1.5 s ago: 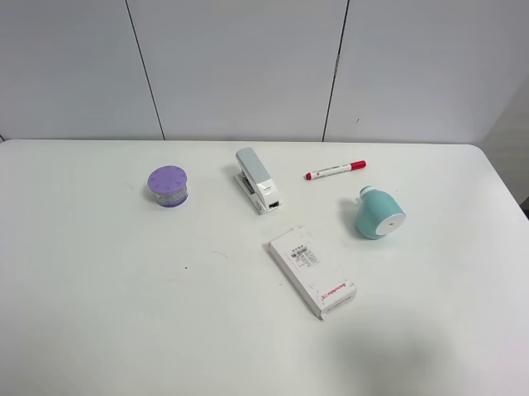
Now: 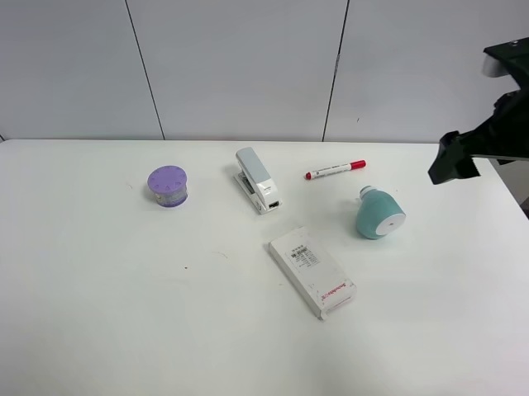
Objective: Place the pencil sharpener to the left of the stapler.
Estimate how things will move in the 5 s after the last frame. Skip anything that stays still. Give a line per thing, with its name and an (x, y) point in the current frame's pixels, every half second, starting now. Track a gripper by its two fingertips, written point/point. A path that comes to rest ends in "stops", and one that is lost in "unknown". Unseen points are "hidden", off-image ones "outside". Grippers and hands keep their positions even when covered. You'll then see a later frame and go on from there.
teal pencil sharpener: (379, 213) (379, 213) (379, 213) (379, 213) (379, 213) (379, 213) (379, 213) (379, 213) (379, 213) (382, 199) (341, 133)
black robot gripper: (435, 182)/(475, 175) (406, 197)/(450, 186) (378, 212)/(425, 197) (355, 224)/(405, 206) (355, 227)/(404, 209) (354, 231)/(402, 212) (354, 233)/(401, 214) (356, 234)/(400, 216) (360, 233)/(397, 216) (360, 218)/(398, 203) (317, 151)/(357, 136)

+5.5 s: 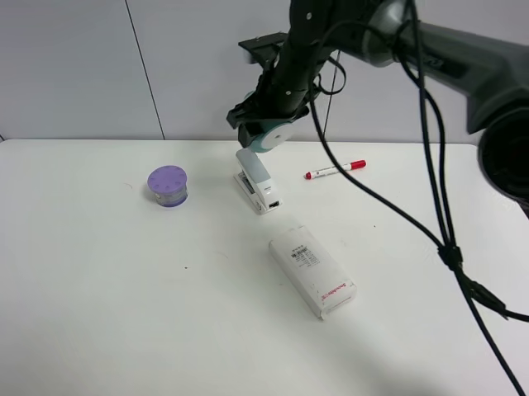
teal pencil sharpener: (266, 125) (235, 165) (233, 184) (231, 193) (230, 197) (230, 199) (230, 200) (229, 200) (227, 200) stops
black robot gripper: (245, 146)/(283, 131) (215, 186)/(252, 171) (217, 205)/(251, 189) (216, 214)/(250, 197) (216, 218)/(249, 201) (217, 220)/(249, 202) (217, 222)/(249, 205) (216, 221)/(249, 204) (212, 220)/(250, 202) (207, 215)/(249, 196) (199, 208)/(246, 188)

